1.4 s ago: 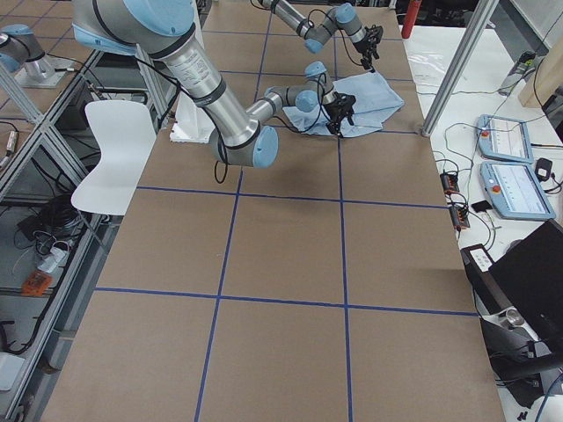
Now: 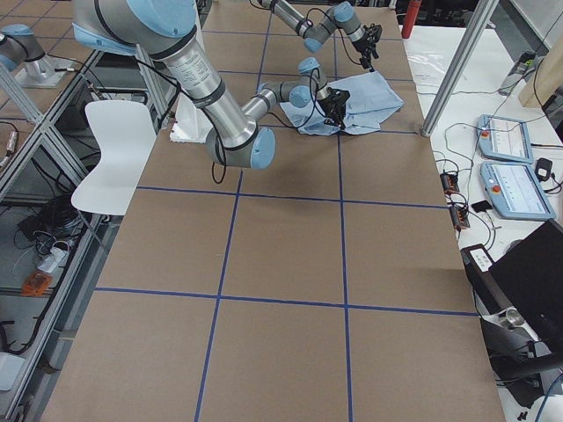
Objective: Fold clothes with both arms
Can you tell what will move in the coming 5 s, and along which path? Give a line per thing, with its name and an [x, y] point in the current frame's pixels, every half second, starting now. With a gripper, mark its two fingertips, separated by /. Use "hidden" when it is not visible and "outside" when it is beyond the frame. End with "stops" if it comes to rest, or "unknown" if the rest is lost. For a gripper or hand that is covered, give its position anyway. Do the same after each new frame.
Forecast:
light blue shirt: [346, 105] [341, 112] [336, 120] [333, 126] stops
robot's right gripper: [344, 129]/[344, 129] [325, 138]/[325, 138] [317, 148]/[316, 149] [327, 138]/[323, 147] [332, 125]/[327, 138] [337, 118]/[334, 128] [328, 117]/[326, 126] [325, 123]/[325, 129] stops

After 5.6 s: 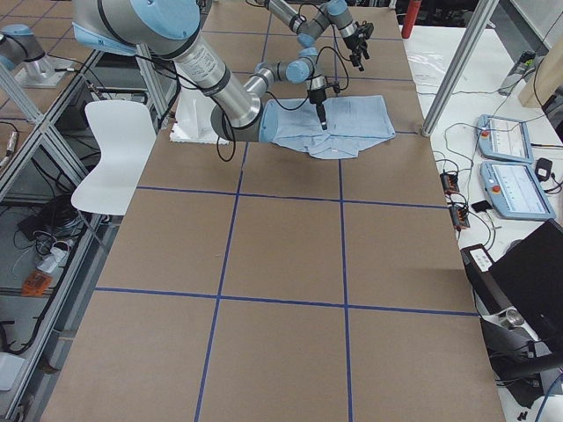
robot's right gripper: [324, 124]/[325, 130] [324, 125]/[326, 131] [324, 126]/[325, 132] [322, 127]/[324, 131] [324, 129]/[326, 133] [313, 117]/[316, 124] [295, 117]/[298, 123] [287, 123]/[290, 127] [282, 126]/[285, 129] [280, 127]/[283, 130] [285, 128]/[285, 128]

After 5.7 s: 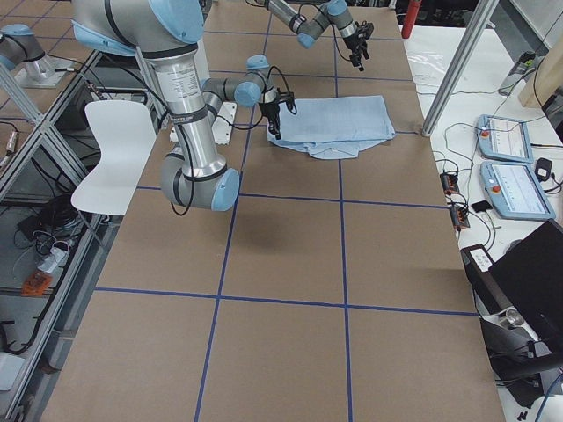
robot's left gripper: [368, 60]/[362, 71] [368, 60]/[362, 71] [358, 61]/[352, 69] [322, 68]/[318, 73] [292, 86]/[290, 93] [276, 98]/[274, 104] [274, 100]/[272, 105] stops
robot's right gripper: [279, 140]/[279, 140] [276, 146]/[275, 149] [297, 121]/[293, 136] [304, 125]/[300, 143] [304, 129]/[301, 148] [305, 129]/[301, 148] [305, 129]/[301, 148] [305, 130]/[301, 149] [305, 131]/[301, 150] [297, 134]/[288, 149] [281, 130]/[272, 138]

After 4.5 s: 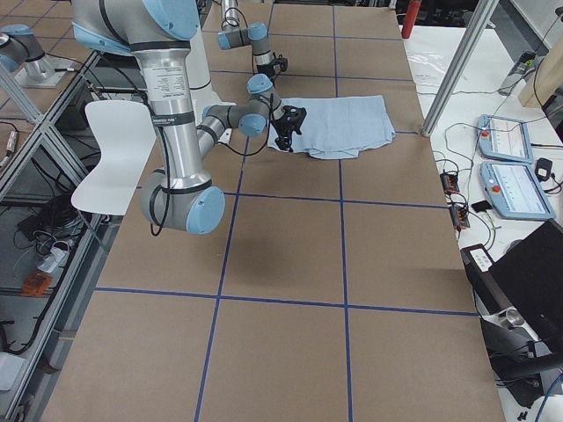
light blue shirt: [333, 126] [333, 126] [333, 126] [333, 126] [334, 125] [334, 125] [325, 123] [316, 121] [317, 121] [323, 122] [328, 124]
robot's left gripper: [274, 103]/[274, 103] [274, 103]/[274, 103] [274, 103]/[274, 103] [274, 103]/[274, 103] [274, 103]/[274, 103] [273, 101]/[273, 101] [264, 80]/[264, 80] [268, 67]/[268, 67] [304, 68]/[304, 68] [330, 80]/[330, 80] [347, 92]/[347, 92]
robot's right gripper: [297, 134]/[288, 149] [281, 130]/[272, 138] [281, 131]/[270, 139] [282, 132]/[272, 139] [281, 134]/[279, 135] [283, 128]/[283, 128] [272, 110]/[272, 110] [270, 98]/[270, 99] [299, 95]/[299, 96] [338, 104]/[337, 104] [353, 111]/[353, 111]

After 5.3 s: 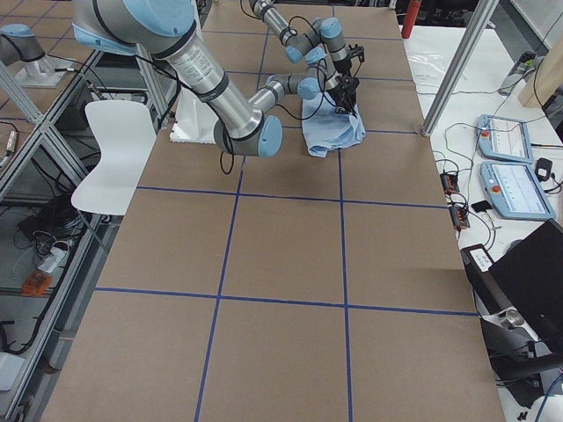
robot's left gripper: [352, 92]/[352, 92] [355, 92]/[355, 92] [355, 86]/[354, 93] [344, 92]/[341, 102] [351, 95]/[350, 107] [373, 84]/[374, 96] [375, 81]/[375, 92] [368, 72]/[365, 82] [365, 68]/[361, 78] [363, 65]/[359, 74] [360, 64]/[355, 74]
robot's right gripper: [355, 116]/[355, 116] [356, 118]/[356, 119] [364, 108]/[359, 121] [360, 115]/[357, 132] [358, 117]/[355, 134] [355, 118]/[352, 134] [352, 119]/[349, 135] [349, 121]/[346, 136] [325, 123]/[322, 139] [310, 123]/[306, 139] [315, 127]/[312, 143]

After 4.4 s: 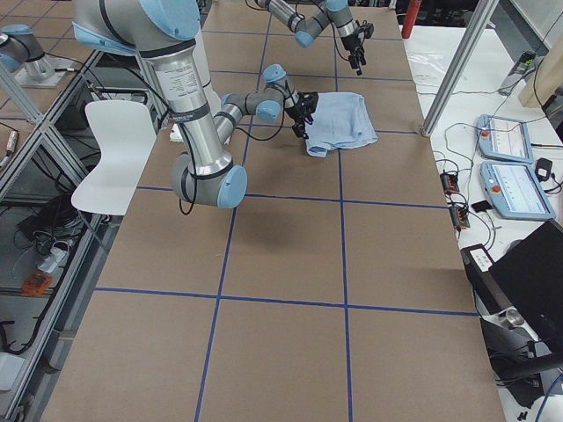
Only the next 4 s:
robot's left gripper: [364, 66]/[360, 76] [361, 64]/[356, 73] [358, 65]/[354, 74] [358, 65]/[353, 74] [357, 65]/[353, 75] [348, 62]/[343, 71] [341, 34]/[332, 44] outside/[329, 9] outside
robot's right gripper: [312, 122]/[308, 138] [313, 125]/[310, 141] [316, 132]/[313, 148] [313, 137]/[310, 152] [314, 134]/[311, 149] [327, 125]/[326, 140] [347, 159]/[352, 176] [338, 226]/[349, 250] [287, 288]/[291, 320]

